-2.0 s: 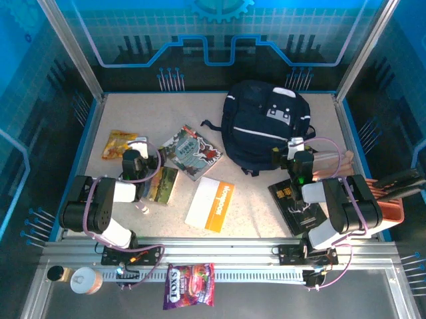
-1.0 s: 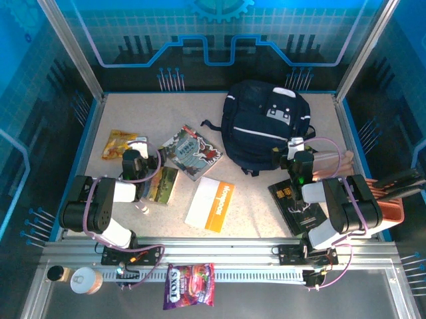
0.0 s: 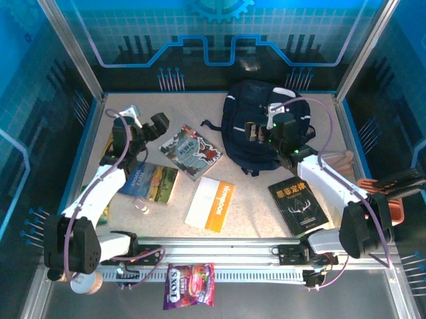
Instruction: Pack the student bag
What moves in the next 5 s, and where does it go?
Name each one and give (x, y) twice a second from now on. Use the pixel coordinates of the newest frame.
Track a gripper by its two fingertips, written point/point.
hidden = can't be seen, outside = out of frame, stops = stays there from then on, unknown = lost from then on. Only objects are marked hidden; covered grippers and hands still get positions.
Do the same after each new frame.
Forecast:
navy blue backpack: (264, 125) (264, 125) (264, 125) (265, 125) (264, 123) (248, 119) (227, 122) (226, 125) (228, 125) (231, 124) (242, 123)
robot's left gripper: (146, 127)/(164, 117) (208, 155)/(220, 144) (226, 147)/(236, 137) (228, 147)/(233, 143) (232, 141)/(233, 140) (213, 111)/(213, 111) (179, 121)/(186, 116) (179, 144)/(192, 136) (192, 162)/(205, 152) (192, 152)/(204, 141) (191, 132)/(204, 123)
robot's right gripper: (251, 124)/(275, 122) (256, 131)/(277, 137) (265, 133)/(285, 141) (265, 135)/(284, 143) (266, 135)/(286, 144) (271, 131)/(290, 141) (262, 141)/(273, 150) (257, 134)/(266, 143) (255, 136)/(261, 142) (259, 137)/(259, 138) (260, 140)/(260, 140)

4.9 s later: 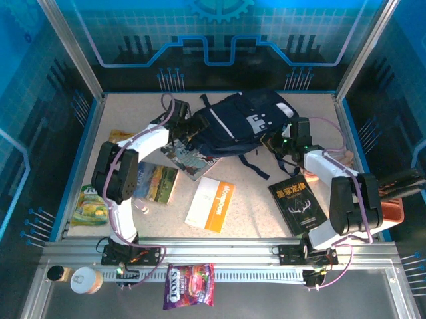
navy blue backpack: (242, 124) (240, 122) (236, 122) (235, 121) stops
robot's left gripper: (192, 135)/(205, 125) (196, 133)/(212, 128) (230, 158)/(243, 160) (243, 146)/(250, 146) (242, 142)/(248, 142) (240, 140)/(246, 141) (242, 138)/(244, 138) (226, 142)/(226, 142) (210, 142)/(214, 142) (211, 145)/(216, 145) (212, 148)/(212, 148)
robot's right gripper: (261, 140)/(262, 140) (253, 138)/(253, 138) (252, 135)/(252, 135) (251, 133)/(251, 133) stops

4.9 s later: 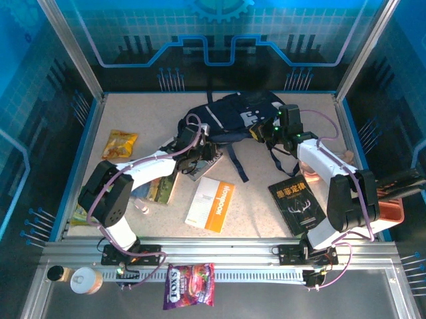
navy blue backpack: (232, 120) (234, 120) (238, 121) (244, 122) (245, 125) (247, 126) (249, 125) (251, 124) (250, 127) stops
robot's left gripper: (211, 148)/(213, 148) (198, 144)/(199, 144) (202, 146)/(202, 146) (222, 153)/(222, 153) (232, 163)/(232, 163) (233, 163)/(233, 163) (218, 158)/(218, 158) (216, 152)/(216, 152) (235, 168)/(235, 168) stops
robot's right gripper: (251, 131)/(251, 131) (259, 131)/(259, 132) (261, 127)/(262, 128) (273, 127)/(285, 140) (255, 146)/(265, 161) (245, 153)/(248, 160) (254, 156)/(255, 157) (265, 141)/(265, 142) (275, 148)/(285, 160) (258, 158)/(269, 174) (253, 160)/(263, 176)

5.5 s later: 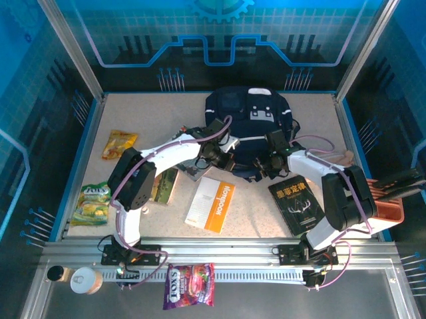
teal and red illustrated book: (191, 152) (191, 152) (191, 152) (191, 152) (191, 152) (191, 152) (192, 152) (193, 151) (194, 150) (178, 130) (175, 116)
robot's left gripper: (230, 168)/(230, 168) (213, 153)/(214, 153) (210, 139)/(210, 139) (206, 130)/(213, 132) (179, 143)/(196, 138) (164, 156)/(173, 148) (164, 160)/(172, 152) (171, 154)/(176, 149) (181, 151)/(181, 151) (165, 134)/(166, 133) (163, 117)/(163, 116)
robot's right gripper: (258, 165)/(261, 169) (266, 159)/(269, 163) (272, 158)/(276, 162) (265, 157)/(273, 165) (256, 144)/(275, 151) (207, 150)/(221, 148) (196, 148)/(209, 147) (199, 154)/(211, 153) (200, 153)/(212, 154) (207, 137)/(220, 145) (198, 122)/(209, 138)

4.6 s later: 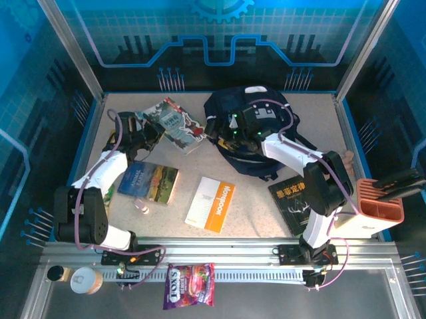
navy blue backpack: (251, 130) (251, 130) (251, 130) (251, 130) (251, 130) (251, 130) (243, 129) (233, 129) (223, 129) (217, 129) (214, 129)
teal and red illustrated book: (174, 125) (175, 114) (176, 107) (183, 115) (210, 114) (256, 110) (262, 117) (257, 126) (253, 136) (268, 120) (285, 125)
robot's left gripper: (164, 130)/(165, 129) (163, 116)/(163, 116) (164, 114)/(164, 113) (170, 122)/(170, 121) (174, 135)/(177, 122) (208, 134)/(216, 127) (227, 137)/(233, 133) (228, 136)/(232, 133) (212, 137)/(212, 137) (192, 142)/(201, 136) (224, 135)/(237, 138)
robot's right gripper: (206, 133)/(219, 142) (196, 120)/(207, 137) (193, 117)/(198, 129) (198, 121)/(199, 126) (217, 124)/(217, 124) (264, 117)/(265, 118) (287, 126)/(288, 127) (288, 132)/(288, 133) (272, 142)/(272, 143) (264, 126)/(265, 127) (295, 135)/(296, 135)

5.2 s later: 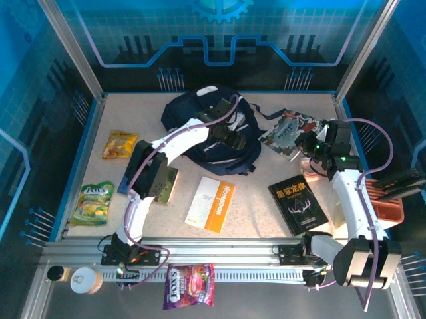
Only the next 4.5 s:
teal and red illustrated book: (292, 134) (293, 134) (294, 134) (277, 136) (260, 139) (238, 132) (223, 124) hidden (216, 120) hidden
robot's left gripper: (229, 139)/(241, 144) (231, 141)/(239, 147) (234, 143)/(235, 144) (231, 123)/(231, 124) (228, 110)/(229, 111) (228, 107)/(228, 107) (225, 105)/(226, 105) (222, 102)/(223, 102) (222, 104)/(223, 104) (201, 135)/(217, 133)
robot's right gripper: (297, 139)/(298, 140) (297, 141)/(298, 141) (300, 140)/(300, 141) (301, 147)/(301, 148) (269, 150)/(269, 151) (249, 133)/(249, 134) (230, 125)/(231, 126) (220, 122)/(223, 129) (245, 132)/(252, 144) (264, 142)/(280, 152)

